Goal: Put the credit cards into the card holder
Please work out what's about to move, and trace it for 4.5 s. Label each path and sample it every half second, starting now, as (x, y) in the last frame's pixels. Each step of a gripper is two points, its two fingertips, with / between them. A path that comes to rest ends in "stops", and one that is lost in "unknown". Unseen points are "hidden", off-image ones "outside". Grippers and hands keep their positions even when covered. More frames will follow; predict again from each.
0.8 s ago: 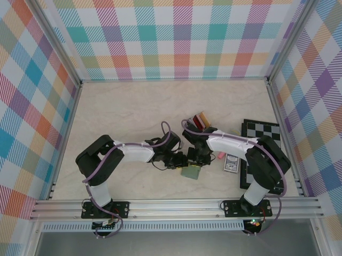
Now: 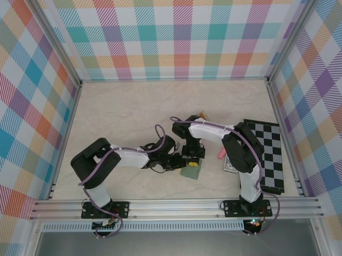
robot's left gripper: (183, 166)/(186, 166) (182, 166)/(185, 165) (183, 166)/(185, 165) (183, 166)/(185, 165) (182, 166)/(185, 165) (182, 165)/(185, 165) (163, 153)/(172, 151) (102, 134)/(120, 127) (107, 131)/(125, 129) (105, 130)/(123, 127)
robot's right gripper: (193, 166)/(194, 166) (193, 165)/(193, 165) (193, 165)/(193, 165) (193, 165)/(193, 165) (193, 166)/(193, 166) (192, 164)/(194, 165) (220, 136)/(240, 141) (227, 128)/(246, 129) (225, 126)/(243, 126) (227, 123)/(245, 124)

